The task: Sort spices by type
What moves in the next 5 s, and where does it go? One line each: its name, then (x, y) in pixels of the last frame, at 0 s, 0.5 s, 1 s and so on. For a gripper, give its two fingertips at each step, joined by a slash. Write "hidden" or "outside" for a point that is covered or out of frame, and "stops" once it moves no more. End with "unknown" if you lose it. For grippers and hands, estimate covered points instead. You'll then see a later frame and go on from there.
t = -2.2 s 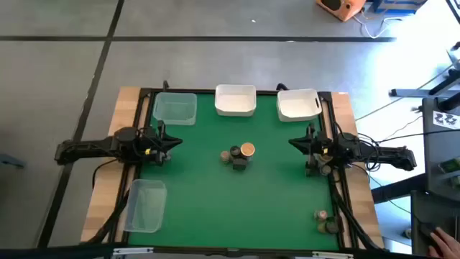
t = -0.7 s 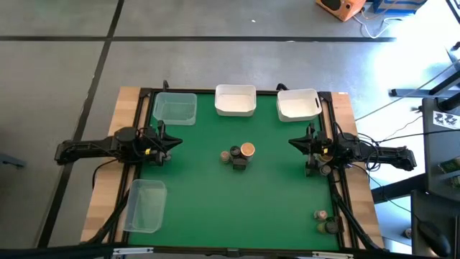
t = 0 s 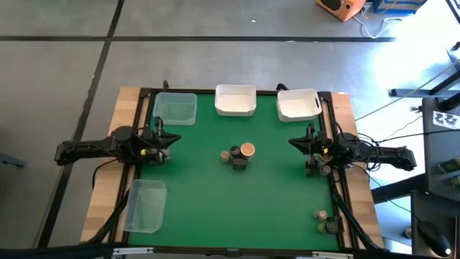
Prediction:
robot's left gripper: (181, 137)/(181, 137) (173, 127)/(173, 128) (194, 122)/(194, 122) (215, 127)/(215, 127) (225, 133)/(226, 144) (226, 143)/(227, 155) (227, 149)/(227, 161) (227, 152)/(227, 159) (223, 144)/(223, 152) (202, 110)/(206, 117) (181, 92)/(187, 97)
robot's right gripper: (289, 141)/(289, 141) (292, 128)/(293, 128) (294, 125)/(294, 125) (295, 124)/(295, 124) (295, 124)/(295, 124) (294, 125)/(294, 124) (294, 125)/(294, 125) (294, 125)/(294, 125) (294, 125)/(294, 125) (295, 124)/(295, 123) (298, 119)/(299, 119)

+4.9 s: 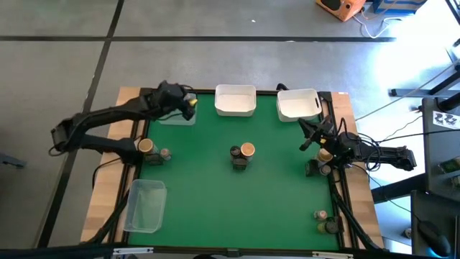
robot's left gripper: (183, 93)/(189, 98) (177, 94)/(184, 96) (183, 100)/(189, 102) (183, 101)/(190, 105) (179, 93)/(188, 99) (195, 119)/(199, 129) (191, 138)/(192, 149) (170, 144)/(173, 154) (163, 148)/(166, 158) (164, 150)/(166, 156) (172, 143)/(174, 150)

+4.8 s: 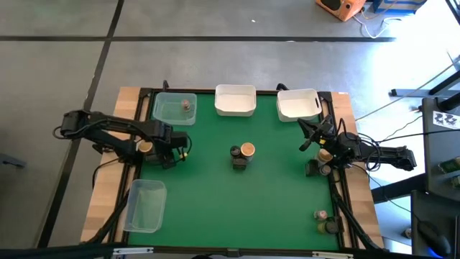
robot's left gripper: (166, 149)/(168, 156) (175, 124)/(178, 131) (172, 105)/(177, 111) (168, 97)/(174, 101) (171, 104)/(176, 109) (173, 105)/(179, 109) (171, 103)/(178, 110) (180, 92)/(187, 100) (201, 116)/(206, 126) (211, 127)/(214, 137) (212, 132)/(214, 142)
robot's right gripper: (298, 120)/(298, 119) (298, 120)/(298, 119) (298, 120)/(298, 119) (298, 120)/(298, 119) (298, 120)/(298, 119) (298, 120)/(298, 120) (298, 120)/(298, 120) (295, 124)/(295, 124) (291, 137)/(291, 137) (283, 136)/(283, 135) (262, 135)/(263, 132)

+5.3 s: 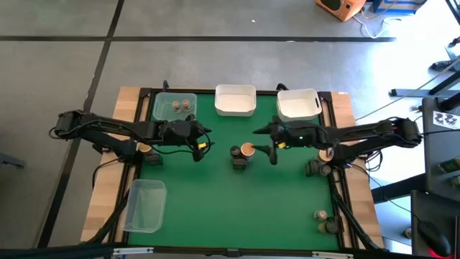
tall white canister with tan lid: (247, 152) (247, 152) (247, 152) (248, 150) (248, 149) (265, 128) (287, 103) (292, 93) (290, 95) (287, 100) (287, 101)
robot's right gripper: (251, 146)/(253, 133) (249, 149)/(252, 132) (246, 156)/(248, 140) (245, 159)/(246, 143) (244, 155)/(245, 143) (257, 132)/(263, 120) (281, 101)/(292, 92) (288, 92)/(299, 85) (282, 94)/(293, 89) (281, 98)/(292, 93) (287, 97)/(300, 91)

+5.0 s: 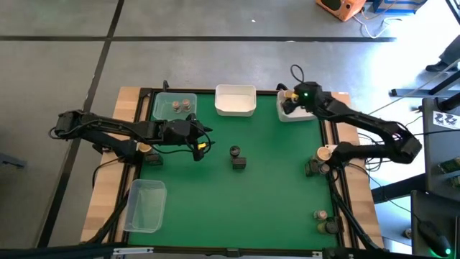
robot's right gripper: (287, 97)/(300, 91) (299, 109)/(311, 101) (302, 128)/(312, 118) (310, 148)/(320, 137) (314, 155)/(325, 144) (316, 159)/(327, 148) (315, 160)/(327, 150) (316, 159)/(327, 150) (310, 149)/(320, 141) (304, 134)/(315, 126) (306, 117)/(317, 109)

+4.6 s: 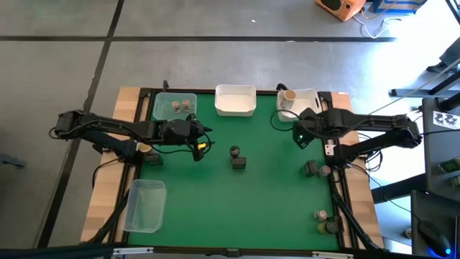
robot's left gripper: (212, 131)/(215, 142) (212, 131)/(215, 142) (212, 131)/(215, 142) (212, 131)/(215, 142) (212, 131)/(215, 142) (212, 131)/(215, 142) (213, 130)/(216, 141) (213, 130)/(216, 141) (219, 136)/(220, 148) (227, 138)/(229, 149) (235, 143)/(236, 154)
robot's right gripper: (304, 130)/(315, 122) (305, 112)/(316, 105) (303, 102)/(314, 95) (302, 102)/(312, 95) (300, 102)/(310, 94) (301, 102)/(311, 94) (298, 105)/(310, 95) (295, 101)/(309, 89) (277, 120)/(288, 106) (261, 141)/(269, 126) (258, 147)/(266, 133)

